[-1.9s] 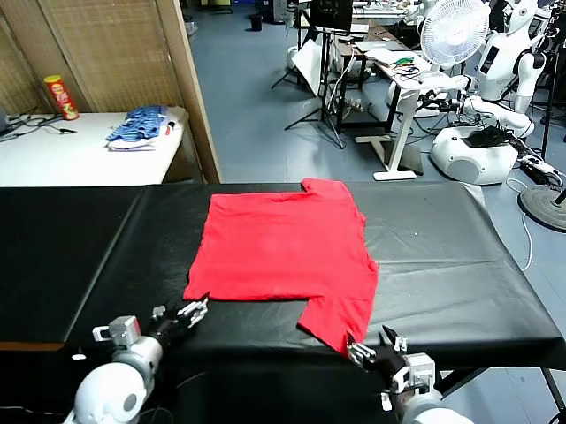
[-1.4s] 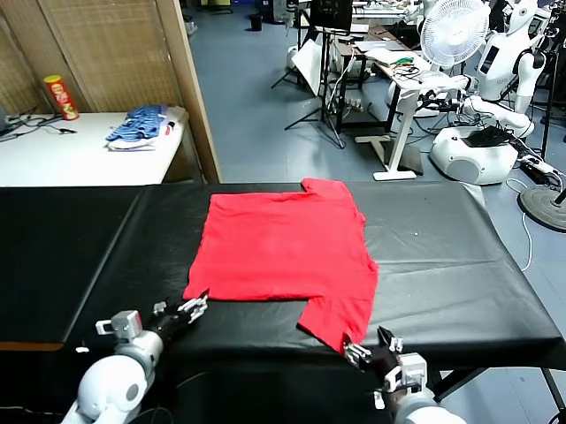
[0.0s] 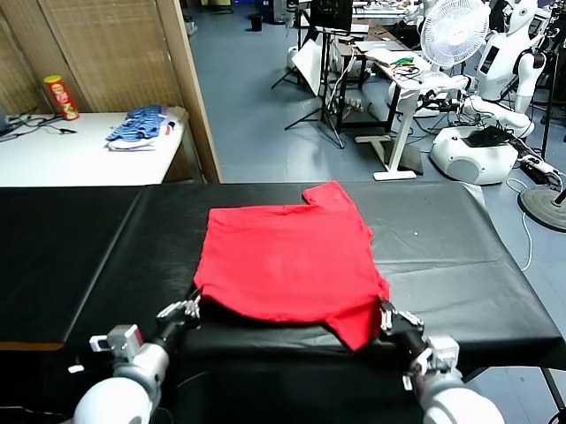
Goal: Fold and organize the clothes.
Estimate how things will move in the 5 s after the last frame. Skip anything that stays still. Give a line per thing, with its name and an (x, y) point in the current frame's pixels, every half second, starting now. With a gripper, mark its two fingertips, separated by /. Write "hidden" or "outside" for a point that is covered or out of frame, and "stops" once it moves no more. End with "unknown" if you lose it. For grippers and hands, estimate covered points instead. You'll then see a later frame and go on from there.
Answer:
red T-shirt: (294, 264) (289, 248) (287, 246) (288, 246) (289, 249) (290, 265) (287, 275) stops
robot's left gripper: (201, 281)/(204, 281) (199, 265)/(201, 265) (189, 267)/(209, 266) (189, 285)/(219, 281) (199, 288)/(202, 288) (188, 304)/(191, 304) (179, 321)/(187, 321) (163, 282)/(199, 282) (193, 232)/(222, 231) (197, 232)/(224, 230) (203, 231)/(219, 230)
robot's right gripper: (378, 262)/(375, 262) (369, 254)/(367, 254) (389, 266)/(358, 273) (378, 283)/(363, 286) (381, 295)/(378, 295) (382, 323)/(380, 324) (392, 314)/(362, 322) (399, 255)/(365, 261) (382, 219)/(354, 222) (363, 213)/(337, 215) (349, 215)/(344, 215)

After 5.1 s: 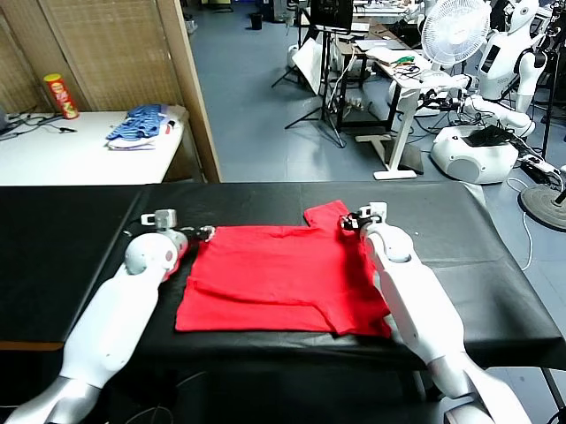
red T-shirt: (287, 277) (284, 276) (276, 272) (278, 285) (278, 289) (278, 289) (278, 289) (277, 287) stops
robot's left gripper: (207, 231)/(217, 230) (204, 223)/(208, 223) (190, 226)/(194, 226) (189, 256)/(194, 257) (187, 275)/(192, 276) (168, 266)/(201, 269) (186, 256)/(215, 254) (194, 265)/(203, 264) (190, 252)/(197, 252) (175, 256)/(205, 255) (178, 279)/(207, 276)
robot's right gripper: (347, 215)/(345, 215) (348, 201)/(346, 201) (365, 224)/(362, 224) (365, 260)/(363, 261) (362, 271)/(358, 271) (392, 243)/(361, 247) (379, 247)/(351, 249) (364, 249)/(360, 249) (368, 250)/(360, 251) (390, 248)/(358, 249) (388, 248)/(355, 251)

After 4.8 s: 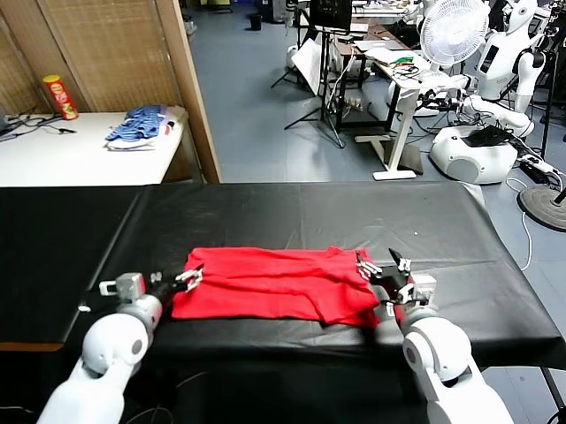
red T-shirt: (277, 284) (277, 284) (252, 282) (222, 278) (243, 278) (251, 278) stops
robot's left gripper: (176, 270)/(206, 267) (190, 281)/(201, 280) (169, 269)/(172, 269) (152, 252)/(155, 252) (236, 256)/(239, 256) (269, 255)/(272, 255) (277, 256)/(300, 256) (234, 250)/(266, 250) (227, 255)/(258, 254) (216, 253)/(243, 248) (199, 268)/(222, 257)
robot's right gripper: (388, 248)/(355, 250) (387, 247)/(354, 250) (395, 245)/(361, 248) (394, 251)/(360, 253) (398, 255)/(363, 257) (395, 256)/(361, 258) (366, 250)/(334, 256) (304, 244)/(274, 257) (319, 233)/(291, 248) (349, 237)/(318, 249) (352, 245)/(319, 255)

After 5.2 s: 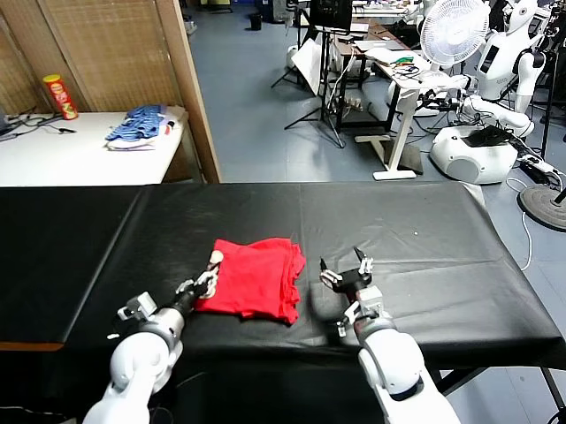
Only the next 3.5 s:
red T-shirt: (252, 278) (243, 276) (185, 261) (155, 255) (200, 275) (224, 278) (241, 272) (259, 267)
robot's left gripper: (203, 271)/(222, 262) (207, 268)/(209, 267) (152, 240)/(156, 241) (153, 226)/(157, 228) (244, 256)/(263, 266) (238, 235)/(275, 249) (223, 237)/(261, 249) (208, 252)/(244, 261)
robot's right gripper: (353, 246)/(320, 255) (364, 248)/(331, 256) (383, 253)/(348, 259) (378, 256)/(344, 262) (348, 268)/(316, 276) (286, 276)/(258, 280) (278, 256)/(273, 257) (331, 238)/(308, 255)

